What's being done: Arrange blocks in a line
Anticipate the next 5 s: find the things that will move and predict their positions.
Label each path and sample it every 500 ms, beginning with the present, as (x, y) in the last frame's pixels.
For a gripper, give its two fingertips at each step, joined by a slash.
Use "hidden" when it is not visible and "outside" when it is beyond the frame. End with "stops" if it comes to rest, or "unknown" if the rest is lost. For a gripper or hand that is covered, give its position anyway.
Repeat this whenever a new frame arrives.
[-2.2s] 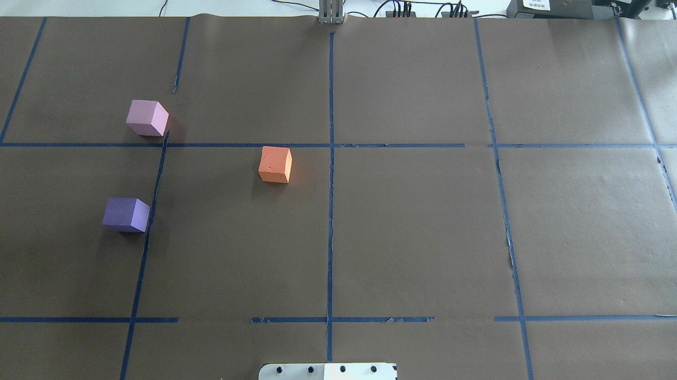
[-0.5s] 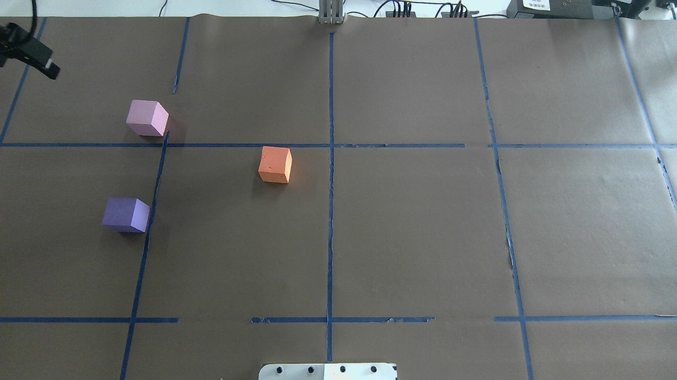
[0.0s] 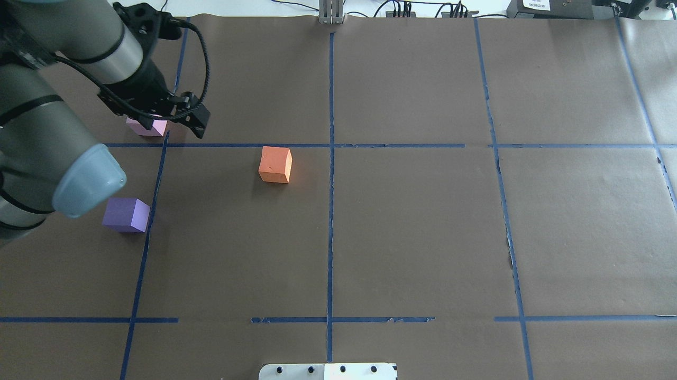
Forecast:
orange block: (275, 165) (275, 165) (275, 165) (275, 165) (275, 164) (276, 161) (277, 159) (263, 153) (219, 150) (178, 145) (156, 154)
robot's left gripper: (152, 124)/(198, 133) (219, 160)/(260, 165) (247, 156)/(287, 158) (255, 161)/(294, 163) (256, 168)/(293, 170) (257, 171)/(295, 172) (264, 170)/(292, 170) (254, 158)/(276, 158) (210, 156)/(232, 155) (162, 147)/(184, 148) (135, 156)/(158, 158)

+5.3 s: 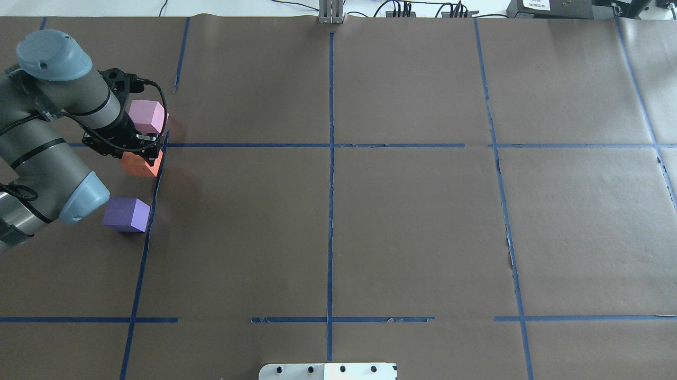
orange block: (143, 159) (136, 167) stops
robot's left gripper: (130, 163)/(152, 165) (124, 172)/(146, 173) (122, 174)/(144, 174) (113, 171)/(150, 172) (107, 155)/(147, 156) (83, 118)/(126, 122) (3, 74)/(50, 84) outside outside outside outside

